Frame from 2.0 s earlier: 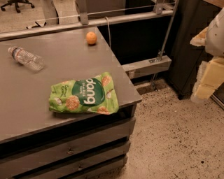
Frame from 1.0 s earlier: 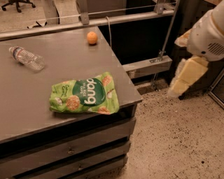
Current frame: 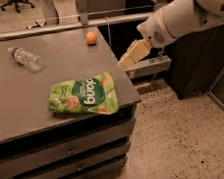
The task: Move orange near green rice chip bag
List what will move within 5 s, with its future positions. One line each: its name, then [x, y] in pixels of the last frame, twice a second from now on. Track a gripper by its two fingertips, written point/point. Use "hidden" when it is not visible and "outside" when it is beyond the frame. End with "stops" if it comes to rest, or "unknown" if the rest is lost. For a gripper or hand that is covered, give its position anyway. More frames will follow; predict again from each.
robot gripper: [120, 66]/[138, 27] [118, 65]/[136, 27] [104, 61]/[122, 26] [89, 55]/[108, 24] [82, 48]/[102, 21] [83, 46]/[103, 20] [86, 45]/[105, 21] [84, 46]/[103, 23] [82, 44]/[97, 27] [82, 42]/[91, 32] [83, 42]/[87, 35]

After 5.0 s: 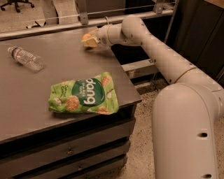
orange: [88, 40] [87, 37] [86, 35] [85, 41] [86, 47] [88, 52] [93, 56] [95, 59] [95, 60] [95, 63] [96, 64]
robot gripper: [83, 42]/[87, 35] [82, 40]/[86, 31] [82, 38]/[86, 29] [81, 43]/[85, 35] [83, 48]/[85, 40] [87, 54]/[87, 46] [93, 58]/[92, 50] [94, 61]/[94, 52] [94, 62]/[94, 53] [100, 65]/[97, 52] [105, 66]/[103, 50]

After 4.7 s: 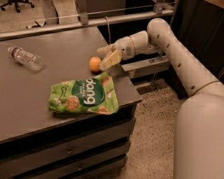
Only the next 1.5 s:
robot gripper: [101, 67]/[98, 52] [107, 65]/[105, 49] [113, 63]/[112, 46] [117, 62]/[117, 44]

